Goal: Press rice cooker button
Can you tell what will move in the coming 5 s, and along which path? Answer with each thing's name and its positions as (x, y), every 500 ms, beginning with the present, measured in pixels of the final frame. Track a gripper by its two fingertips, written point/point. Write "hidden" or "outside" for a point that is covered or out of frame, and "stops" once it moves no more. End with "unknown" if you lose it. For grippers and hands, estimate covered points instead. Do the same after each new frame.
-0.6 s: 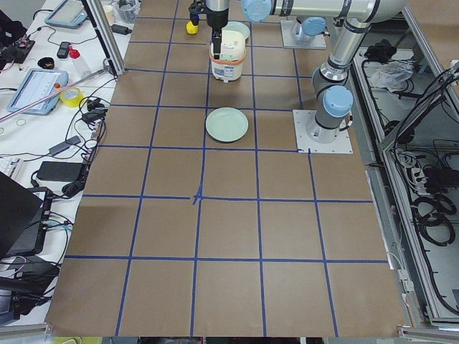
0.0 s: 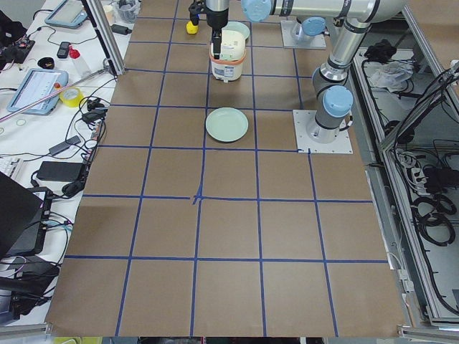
right gripper: (217, 12)/(217, 11) (217, 12)/(217, 11) (217, 12)/(217, 11) (217, 12)/(217, 11) (220, 14)/(220, 13) (222, 17)/(222, 15) (224, 19)/(224, 18) (228, 24)/(228, 22) (229, 28)/(229, 26) (230, 31)/(230, 30) (230, 33)/(230, 31)

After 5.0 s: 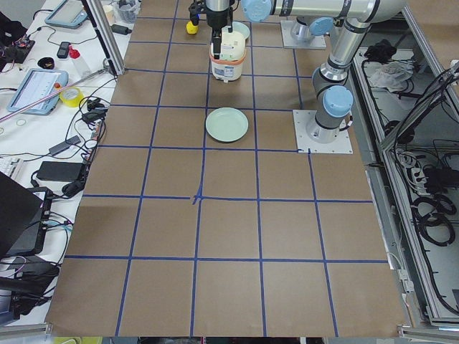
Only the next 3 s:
right gripper: (230, 33)/(230, 32) (229, 29)/(229, 27) (227, 24)/(227, 23) (225, 20)/(225, 19) (223, 17)/(223, 15) (221, 15)/(221, 14) (219, 13)/(219, 12)

